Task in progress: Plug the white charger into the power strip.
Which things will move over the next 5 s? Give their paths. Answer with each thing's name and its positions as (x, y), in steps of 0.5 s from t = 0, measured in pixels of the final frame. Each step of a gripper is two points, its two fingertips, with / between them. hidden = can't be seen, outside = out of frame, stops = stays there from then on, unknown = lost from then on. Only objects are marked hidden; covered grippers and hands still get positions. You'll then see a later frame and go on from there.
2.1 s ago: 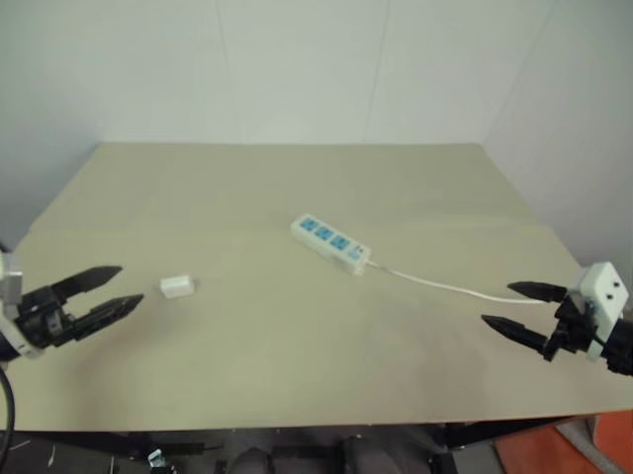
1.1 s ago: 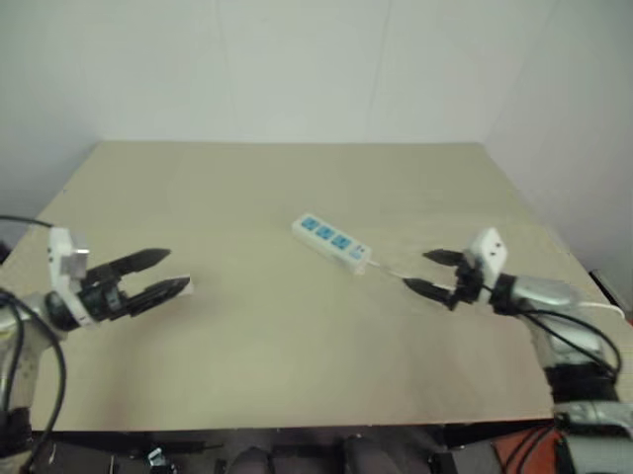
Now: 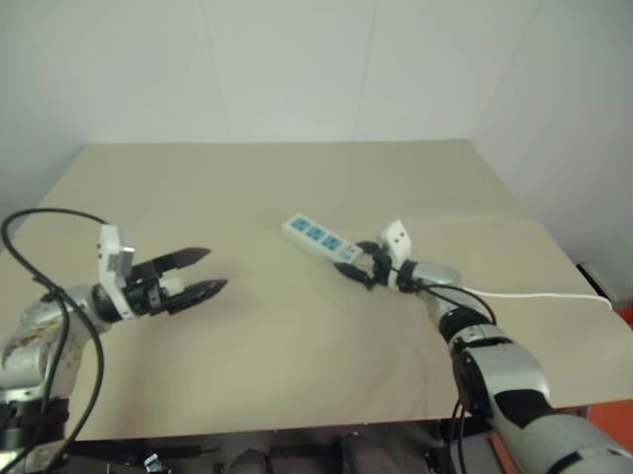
white power strip with blue sockets: (321, 243) (321, 243) (321, 243) (313, 258) (299, 334) (292, 325) (288, 321) stops
white charger: (168, 288) (168, 288) (168, 288) (168, 288) (172, 286) (171, 286) (170, 285) (170, 285) (170, 285) (189, 271) (261, 230)
left gripper: (211, 250)/(228, 281) (210, 251)/(228, 282) (209, 255)/(226, 284) (205, 255)/(224, 284) (191, 193)/(204, 237) (173, 238)/(187, 268) (155, 273)/(177, 295) (160, 277)/(183, 303) (160, 283)/(184, 302) (180, 271)/(203, 279) (271, 210)/(275, 223)
right gripper: (354, 244)/(333, 264) (357, 249)/(334, 269) (355, 249)/(333, 268) (349, 261)/(331, 282) (343, 313)/(338, 353) (337, 306)/(331, 345) (334, 304)/(326, 342) stops

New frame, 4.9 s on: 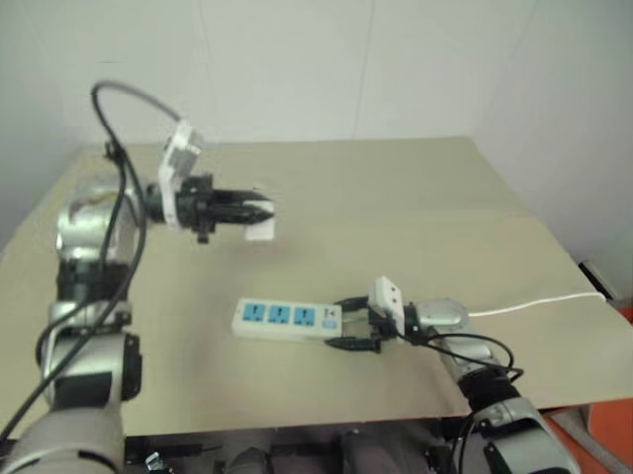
white charger: (259, 220) (270, 266) (290, 290) (296, 300) (298, 306) (301, 308) (302, 310) (300, 313) stops
left gripper: (271, 200)/(275, 214) (279, 245)/(280, 258) (302, 273)/(303, 289) (310, 285)/(309, 300) (313, 292)/(311, 306) (316, 294)/(315, 308) (316, 297)/(315, 310) (314, 298)/(312, 313) (313, 301)/(312, 317) (297, 271)/(295, 297) (271, 218)/(268, 261)

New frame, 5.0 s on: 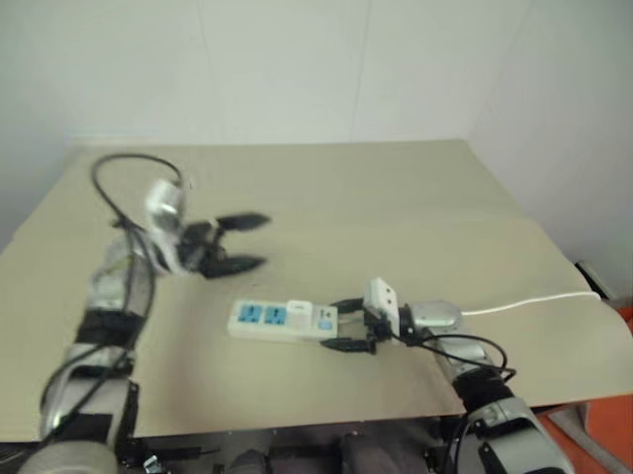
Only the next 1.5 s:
white charger: (299, 315) (305, 318) (312, 316) (312, 316)
left gripper: (271, 218)/(268, 261) (195, 223)/(198, 261) (168, 246)/(174, 289) (173, 243)/(181, 286)
right gripper: (328, 305)/(319, 343) (345, 301)/(344, 341) (407, 278)/(410, 326) (415, 282)/(418, 331)

